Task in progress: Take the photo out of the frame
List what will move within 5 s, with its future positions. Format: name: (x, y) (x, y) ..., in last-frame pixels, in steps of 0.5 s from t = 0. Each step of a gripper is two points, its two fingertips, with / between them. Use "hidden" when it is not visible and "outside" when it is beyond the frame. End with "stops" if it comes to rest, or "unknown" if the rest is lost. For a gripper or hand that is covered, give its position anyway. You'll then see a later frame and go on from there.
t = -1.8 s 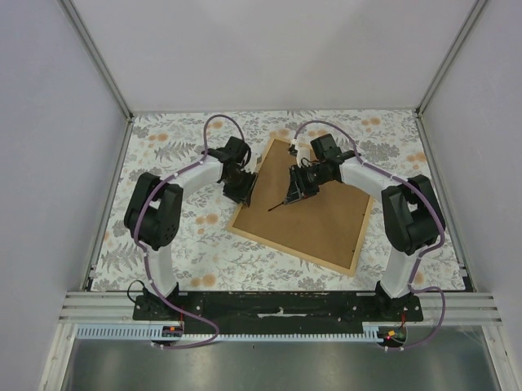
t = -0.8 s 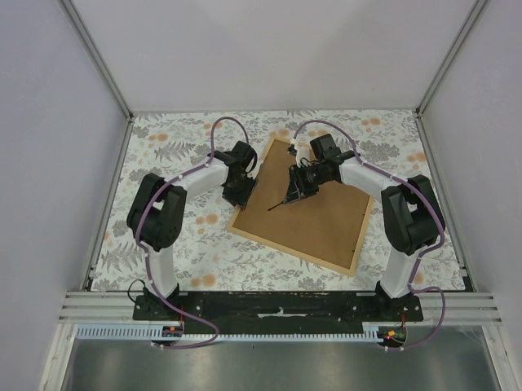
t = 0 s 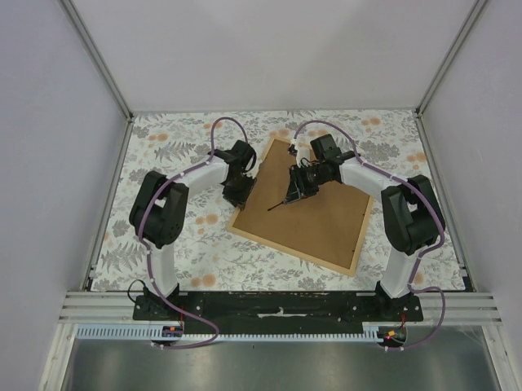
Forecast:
red-handled screwdriver: (288, 201) (288, 201) (287, 200) (286, 197) (281, 175) (278, 167) (278, 170) (282, 174) stops
robot's left gripper: (237, 206)/(243, 208) (239, 206)/(241, 207) (238, 204)/(238, 204) (237, 202)/(237, 202) (241, 183)/(244, 183) (244, 183)/(248, 182) (248, 181)/(252, 181) stops
robot's right gripper: (285, 202)/(289, 201) (285, 202)/(289, 201) (285, 202)/(288, 201) (284, 202)/(288, 202) (278, 181)/(282, 181) (277, 169)/(280, 170) (277, 172)/(280, 173) (280, 179)/(283, 181) stops

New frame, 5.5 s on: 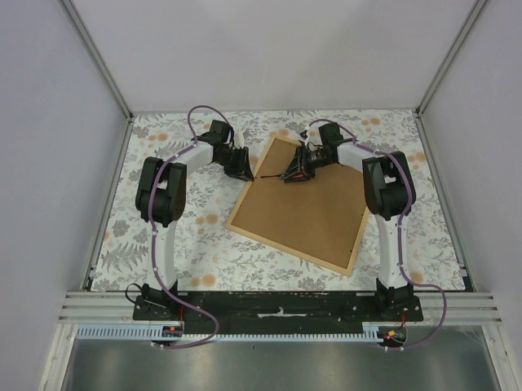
red-handled screwdriver: (283, 175) (280, 175) (278, 174) (272, 172) (264, 173) (286, 172) (294, 179) stops
robot's left gripper: (250, 180)/(254, 180) (250, 180)/(254, 180) (250, 180)/(254, 180) (247, 178)/(250, 178) (244, 177)/(247, 177) (253, 168)/(259, 168) (254, 174)/(261, 175) (251, 169)/(259, 171) (247, 173)/(255, 175) stops
robot's right gripper: (281, 179)/(284, 182) (278, 180)/(281, 182) (277, 180)/(280, 183) (269, 177)/(272, 179) (257, 182)/(262, 183) (283, 182)/(286, 182) (290, 188)/(294, 189) stops

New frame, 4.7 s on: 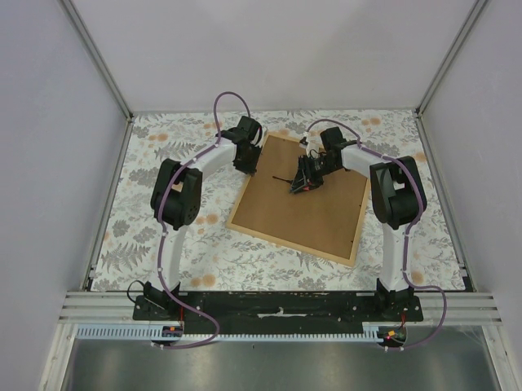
wooden picture frame: (305, 197) (305, 197) (305, 197) (305, 197) (306, 199) (303, 207) (300, 215) stops
red-handled screwdriver: (294, 182) (293, 182) (292, 182) (300, 171) (300, 169) (288, 173) (276, 177) (275, 181) stops
robot's left gripper: (249, 173)/(253, 174) (249, 173)/(252, 174) (249, 174)/(251, 174) (248, 155)/(255, 155) (252, 163)/(259, 164) (249, 179)/(249, 179) (243, 183)/(249, 183) (246, 172)/(251, 172) (248, 175)/(249, 175) stops
robot's right gripper: (291, 191)/(294, 192) (290, 192)/(294, 193) (290, 191)/(293, 192) (298, 180)/(301, 181) (300, 177)/(303, 178) (292, 172)/(295, 173) (272, 186)/(275, 187) (273, 190)/(276, 191) stops

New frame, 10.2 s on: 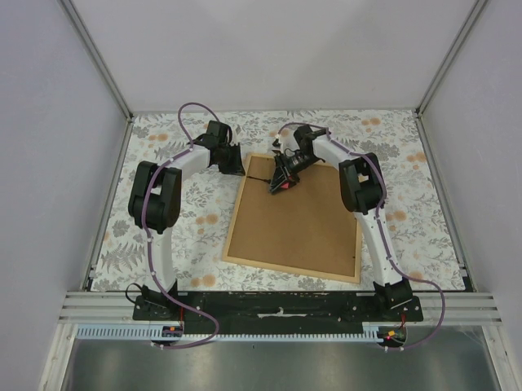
red-handled screwdriver: (270, 182) (262, 185) (259, 184) (276, 188) (290, 192) (289, 192) (289, 192) (288, 192) (288, 191) (305, 178) (324, 173)
robot's left gripper: (244, 174)/(245, 174) (244, 172)/(244, 172) (244, 172)/(244, 172) (243, 171)/(251, 171) (244, 169)/(252, 170) (241, 173)/(250, 174) (244, 173)/(248, 173) (243, 172)/(246, 171) (244, 171)/(245, 171) (236, 138)/(252, 138) (254, 148)/(269, 157)
robot's right gripper: (269, 192)/(271, 193) (257, 202)/(260, 203) (257, 202)/(261, 201) (273, 186)/(277, 184) (289, 207)/(293, 206) (288, 206)/(291, 205) (287, 205)/(291, 205) (287, 206)/(290, 205) (285, 207)/(288, 207) (306, 180)/(309, 178) (322, 191)/(325, 189)

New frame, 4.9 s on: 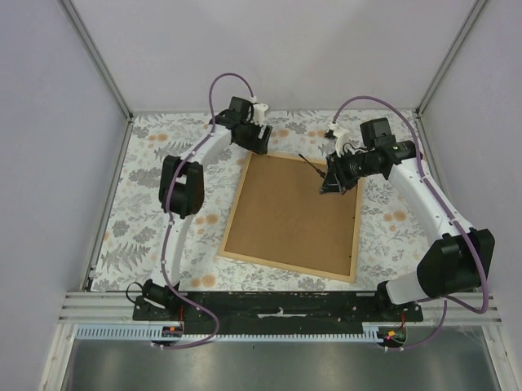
wooden picture frame: (295, 213) (295, 213) (295, 213) (279, 209) (281, 218) (306, 222) (314, 222) (319, 223) stops
red-handled screwdriver: (323, 173) (328, 173) (327, 173) (328, 173) (332, 173) (334, 183) (339, 156) (323, 155) (316, 171) (308, 188) (302, 203)
robot's left gripper: (250, 145)/(266, 152) (253, 143)/(265, 156) (259, 150)/(261, 155) (228, 156)/(231, 158) (206, 194)/(211, 195) (226, 209)/(235, 211) (232, 215)/(242, 218) (237, 215)/(250, 222) (267, 147)/(274, 165) (277, 197)/(276, 211) (281, 205)/(281, 205)
robot's right gripper: (320, 190)/(323, 188) (324, 190)/(327, 187) (324, 191)/(327, 188) (323, 190)/(326, 188) (326, 190)/(329, 188) (330, 197)/(334, 196) (336, 168)/(341, 167) (321, 167)/(326, 165) (298, 212)/(299, 208) (298, 219)/(298, 215) (299, 217)/(300, 212)

